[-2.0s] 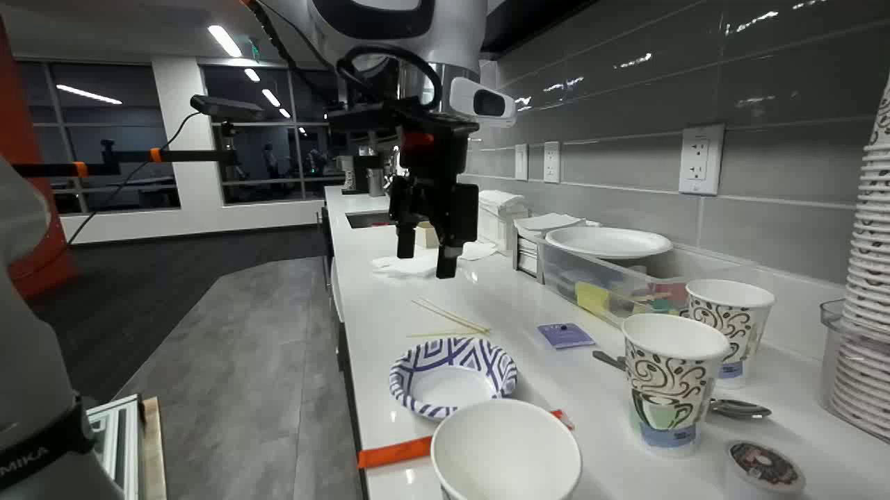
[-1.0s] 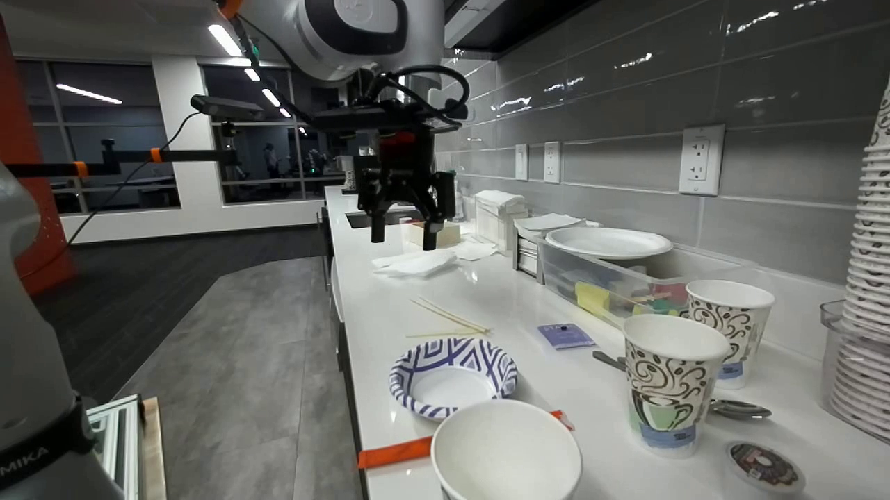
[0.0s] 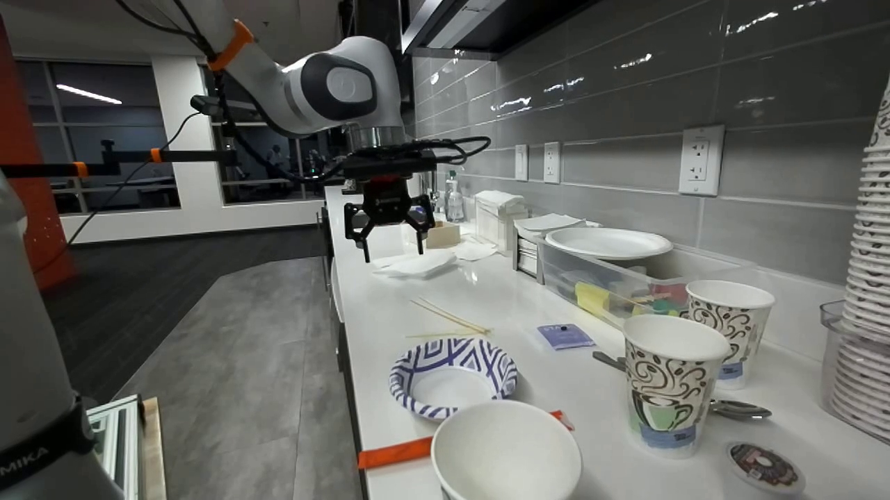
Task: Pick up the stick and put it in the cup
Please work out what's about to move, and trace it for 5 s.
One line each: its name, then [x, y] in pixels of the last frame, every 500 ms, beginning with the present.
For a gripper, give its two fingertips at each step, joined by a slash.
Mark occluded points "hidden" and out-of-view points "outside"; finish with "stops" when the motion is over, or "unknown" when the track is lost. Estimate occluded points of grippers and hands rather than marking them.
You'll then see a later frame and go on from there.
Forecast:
wooden stir stick: [455, 314] [455, 314] [455, 314] [455, 314] [455, 314] [455, 314] [460, 313] [466, 311] stops
gripper: [420, 253]/[371, 261] [421, 256]/[373, 264] [426, 254]/[384, 268] [427, 275]/[392, 288] [441, 289]/[407, 300] [438, 297]/[417, 304] [432, 299]/[428, 301] [433, 298]/[429, 300] [434, 267]/[430, 268] [427, 259]/[421, 261] [447, 271]/[423, 279]

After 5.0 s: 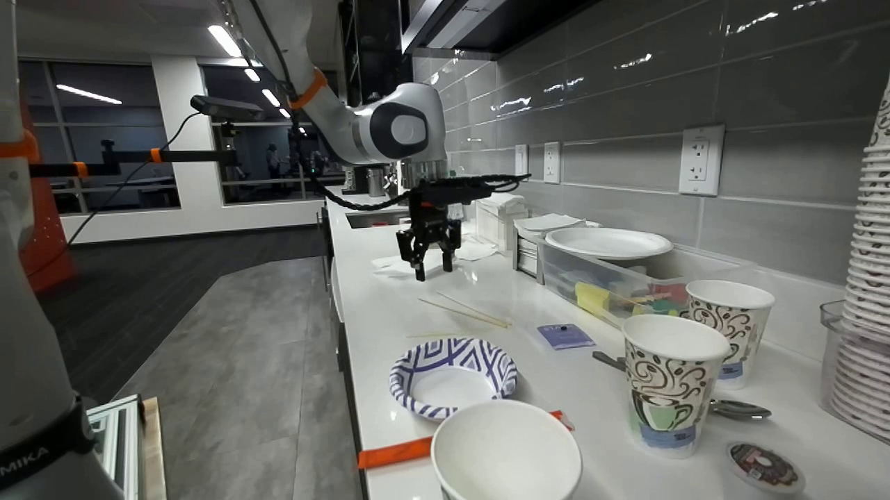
wooden stir stick: [473, 308] [473, 308] [473, 308] [473, 308] [469, 307] [467, 290] [466, 262] [466, 235] [496, 227] [531, 233] [563, 247]
gripper: [447, 271]/[423, 279] [467, 283]/[438, 297] [471, 288]/[443, 301] [467, 291]/[451, 299] [457, 295]/[455, 296] [457, 281]/[455, 282] [463, 229]/[461, 230] [461, 212]/[459, 213] [483, 209]/[480, 210] [530, 203]/[526, 204] [605, 205]/[600, 206]

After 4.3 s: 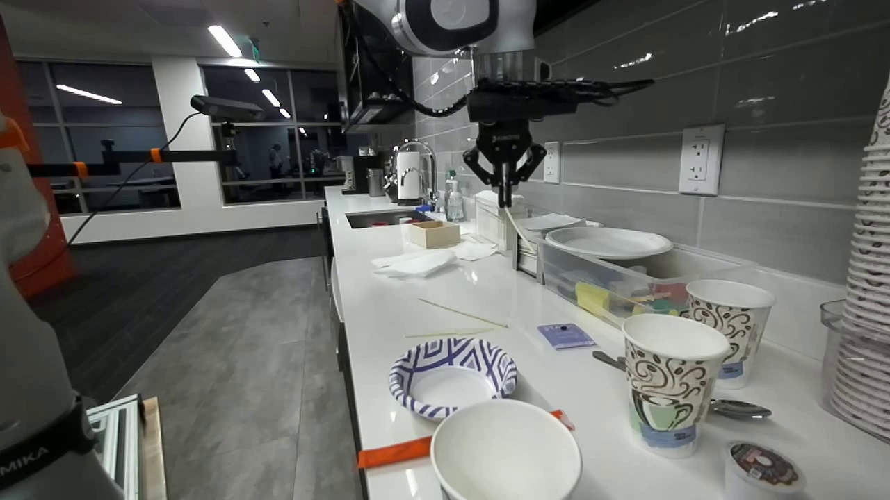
wooden stir stick: [516, 226] [548, 241] [580, 255] [612, 267] [629, 249] [662, 240] [714, 241] [761, 244] [743, 262] [725, 279] [713, 292]
gripper: [506, 207]/[502, 207] [568, 201]/[564, 202] [628, 222]/[624, 222] [629, 228]/[625, 229] [643, 204]/[638, 205] [697, 189]/[691, 189] [767, 180]/[761, 180] [811, 187]/[805, 187] [832, 204]/[825, 203] [785, 231]/[779, 229] [759, 250]/[753, 249]

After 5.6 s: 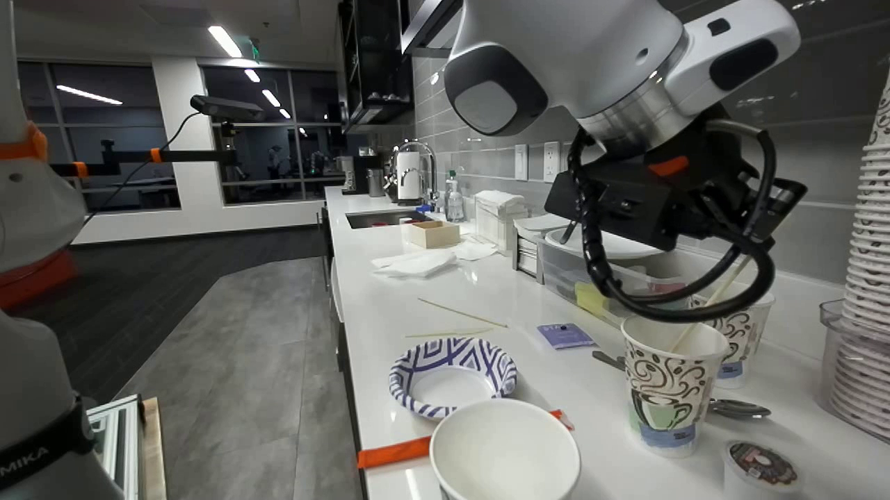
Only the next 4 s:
wooden stir stick: [718, 296] [721, 295] [709, 301] [704, 311] [700, 322] [697, 325] [694, 332] stops
patterned paper cup: [672, 382] [672, 382] [672, 382] [670, 381] [655, 379] stops
gripper: [761, 251]/[755, 250] [774, 251]/[767, 249] [754, 252]/[748, 249] [754, 260]/[748, 257] [745, 278]/[739, 275] [760, 283]/[709, 263] [815, 255]/[699, 242] [723, 325]/[615, 316] [707, 257]/[597, 274]

